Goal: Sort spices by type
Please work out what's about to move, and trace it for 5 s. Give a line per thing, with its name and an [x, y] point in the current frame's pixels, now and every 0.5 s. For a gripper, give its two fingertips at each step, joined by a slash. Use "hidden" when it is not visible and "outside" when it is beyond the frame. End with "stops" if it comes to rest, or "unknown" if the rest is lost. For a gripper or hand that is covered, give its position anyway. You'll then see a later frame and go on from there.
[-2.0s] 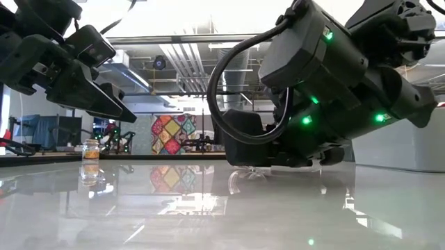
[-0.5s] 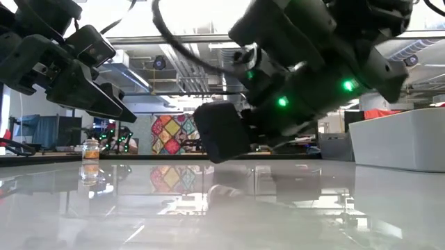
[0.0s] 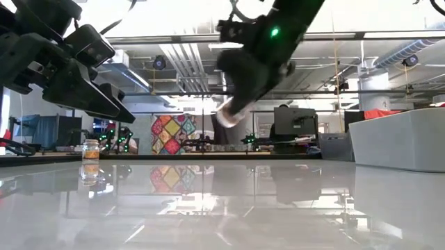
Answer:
glass jar of reddish-brown spice: [230, 113] [316, 90] [343, 114] hidden hidden hidden hidden hidden hidden hidden hidden
robot's left gripper: [131, 121]/[116, 115] [127, 127]/[113, 122] [128, 128]/[115, 122] [135, 126]/[127, 124] [137, 124]/[132, 122] [137, 124]/[133, 121] [139, 122]/[136, 120] [112, 120]/[112, 119] [116, 117]/[120, 115] [109, 117]/[104, 117] [89, 121]/[83, 122]
robot's right gripper: [228, 116]/[238, 111] [317, 91]/[318, 85] [350, 112]/[347, 108] [361, 135]/[358, 133] [363, 144]/[359, 143] [364, 147]/[359, 146] [364, 142]/[358, 141] [317, 103]/[315, 102] [294, 51]/[286, 62] [324, 85]/[311, 87] [338, 95]/[324, 98]

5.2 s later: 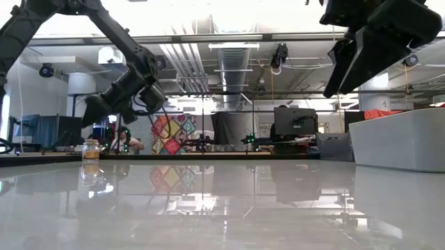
glass spice jar with orange label: [90, 151] [90, 151] [90, 151] [95, 151] [109, 152] [122, 152] [122, 152] [139, 152] [155, 152] [166, 153] [181, 153]
robot's left gripper: [87, 124]/[82, 126] [86, 134]/[83, 136] [79, 138]/[79, 138] [83, 140]/[83, 140] [95, 141]/[95, 141] [112, 129]/[112, 129] [113, 141]/[113, 141] [118, 147]/[118, 147] [157, 150]/[157, 150] [133, 146]/[133, 146] [160, 159]/[160, 159]
robot's right gripper: [341, 94]/[326, 97] [350, 91]/[335, 96] [353, 90]/[338, 97] [352, 90]/[338, 96] [351, 90]/[336, 96] [336, 92]/[325, 96] [333, 91]/[323, 96] [333, 92]/[323, 96] [331, 91]/[320, 94] [315, 76]/[303, 81] [316, 77]/[303, 80]

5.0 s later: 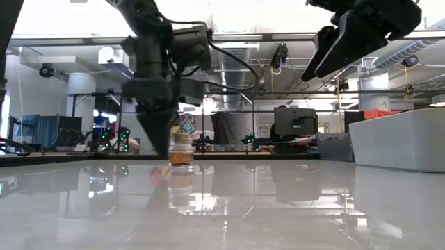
glass spice jar with orange label: [181, 153] [220, 152] [223, 152] [224, 152] [224, 152] [225, 152] [226, 152] stops
robot's left gripper: [160, 159]/[160, 159] [204, 150]/[204, 150] [181, 136]/[181, 136] [165, 131]/[165, 131] [155, 141]/[155, 141] [160, 137]/[160, 137] stops
robot's right gripper: [316, 77]/[303, 80] [296, 87]/[286, 89] [258, 110]/[242, 107] [234, 138]/[212, 129] [243, 144]/[219, 139] [242, 146]/[216, 141] [237, 154]/[214, 149] [236, 155]/[214, 150] [237, 161]/[216, 156] [237, 153]/[216, 148] [240, 151]/[219, 147]

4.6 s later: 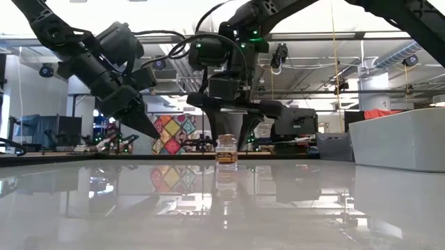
glass spice jar with orange label: [227, 152] [229, 152] [229, 152] [228, 152] [241, 150] [262, 146] [277, 149] [278, 150] [276, 152] [275, 152] [279, 151]
robot's right gripper: [237, 152]/[216, 147] [239, 151]/[219, 147] [239, 147]/[219, 143] [236, 148]/[220, 145] [246, 146]/[229, 145] [267, 136]/[250, 137] [284, 141]/[270, 143] [286, 147]/[269, 149] [286, 146]/[268, 147] stops

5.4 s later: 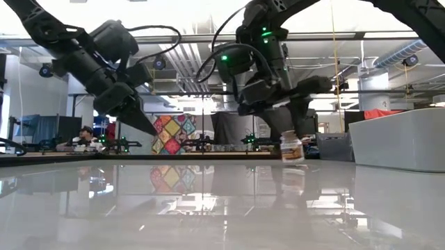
glass spice jar with orange label: [292, 147] [301, 112] [322, 118] [339, 130] [342, 142] [342, 143] hidden hidden hidden hidden hidden
robot's left gripper: [156, 134]/[156, 134] [148, 126]/[148, 126] [147, 126]/[147, 126] [147, 126]/[147, 126] [146, 127]/[146, 127] [146, 127]/[146, 127] [145, 128]/[145, 128] [144, 114]/[144, 114] [144, 110]/[144, 110] [144, 111]/[144, 111] [142, 113]/[142, 113]
robot's right gripper: [298, 140]/[283, 143] [308, 107]/[295, 108] [329, 109]/[319, 109] [343, 123]/[334, 124] [346, 135]/[338, 137] [350, 135]/[342, 137] [351, 140]/[342, 142] [351, 140]/[343, 142] [355, 135]/[347, 137] [336, 133]/[332, 135] [337, 136]/[335, 137]

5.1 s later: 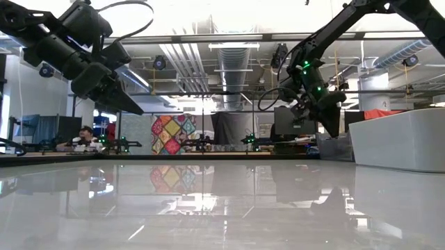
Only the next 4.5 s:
robot's left gripper: [142, 113]/[142, 113] [141, 114]/[141, 114] [141, 114]/[141, 114] [141, 114]/[141, 114] [141, 98]/[141, 98] [105, 44]/[105, 44] outside outside outside outside
robot's right gripper: [337, 136]/[335, 137] [338, 139]/[337, 139] [337, 137]/[337, 138] [342, 139]/[341, 139] [341, 132]/[340, 132] [301, 95]/[300, 96] [251, 38]/[248, 40] [264, 1]/[249, 14] outside/[238, 24] outside/[227, 29]

